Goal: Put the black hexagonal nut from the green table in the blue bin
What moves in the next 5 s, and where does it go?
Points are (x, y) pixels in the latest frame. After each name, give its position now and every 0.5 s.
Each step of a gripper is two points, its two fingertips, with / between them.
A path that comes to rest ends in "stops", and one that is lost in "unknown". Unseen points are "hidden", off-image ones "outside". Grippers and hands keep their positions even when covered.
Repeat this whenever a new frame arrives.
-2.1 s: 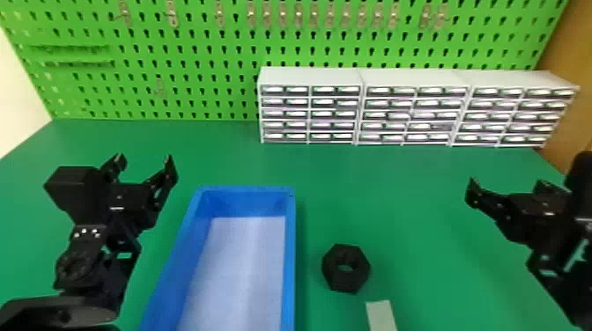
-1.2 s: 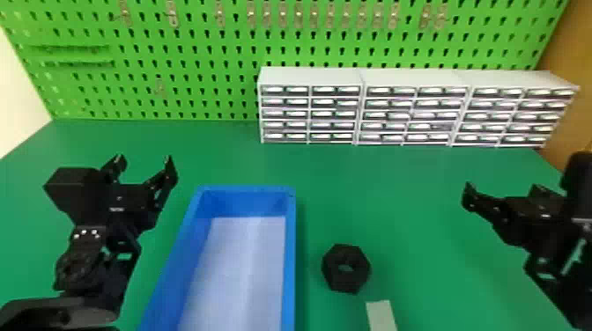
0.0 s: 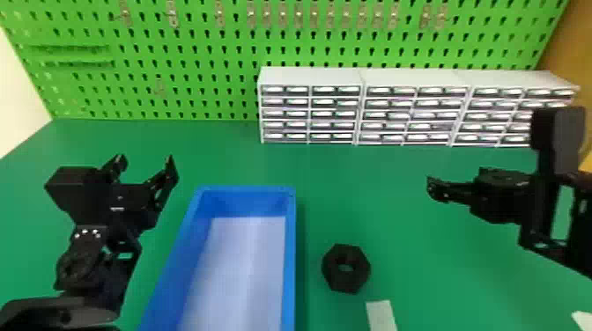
robot's right gripper: (427, 179)/(475, 171) (417, 193)/(460, 182) (403, 216)/(437, 201) (395, 240)/(425, 222) (392, 247)/(422, 227) (387, 246)/(417, 226) (385, 247)/(415, 226) (377, 248)/(406, 226) (365, 249)/(394, 226) (356, 254)/(383, 230) (350, 252)/(377, 228)

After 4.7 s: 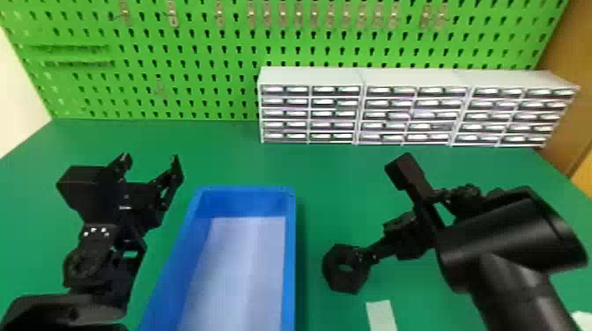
black hexagonal nut: (346, 269) (346, 269) (346, 269) (346, 269) (345, 271) (348, 276) (353, 271) (358, 258) (363, 245) (366, 219) (368, 186)
robot's right gripper: (354, 253)/(382, 229) (347, 254)/(373, 229) (355, 244)/(381, 221) (347, 253)/(372, 231) (345, 263)/(370, 239) (345, 268)/(370, 244) (353, 264)/(364, 254) (359, 261)/(366, 255) (366, 240)/(373, 234) (367, 217)/(375, 212) (374, 176)/(384, 172)

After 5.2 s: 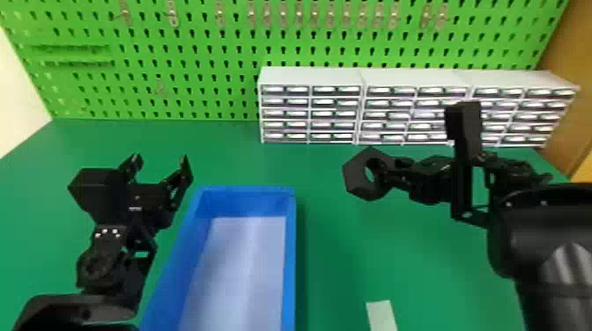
black hexagonal nut: (369, 174) (351, 174) (325, 183) (293, 199) (263, 218) (243, 230) (242, 234) (237, 307) (251, 307) stops
robot's right gripper: (373, 166)/(383, 162) (356, 164)/(366, 160) (327, 173)/(335, 168) (296, 188)/(304, 181) (264, 208)/(272, 200) (245, 220)/(253, 211) (243, 224)/(253, 213) (243, 234)/(270, 204) (248, 233)/(275, 202) (266, 219)/(294, 192) (303, 193)/(334, 171)

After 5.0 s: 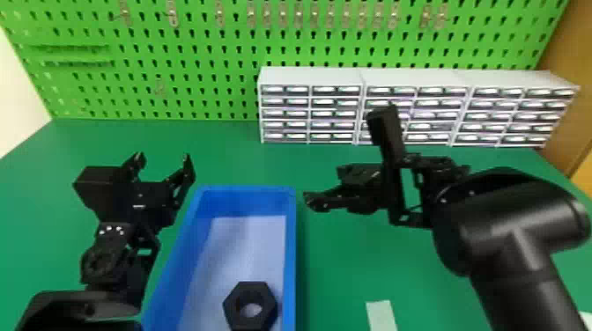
robot's left gripper: (143, 155)/(187, 156) (144, 155)/(187, 156) (145, 155)/(188, 156) (144, 157)/(187, 158) (142, 167)/(184, 168) (148, 176)/(189, 177) (160, 181)/(200, 182) (157, 179)/(198, 180) (148, 179)/(189, 179) stops
robot's right gripper: (303, 193)/(334, 171) (347, 170)/(383, 152) (380, 154)/(421, 141) (413, 152)/(460, 148) (428, 171)/(478, 171) (435, 199)/(487, 199) (430, 207)/(481, 207) (428, 204)/(479, 204) (435, 200)/(488, 200) (437, 199)/(489, 200) (437, 195)/(490, 195)

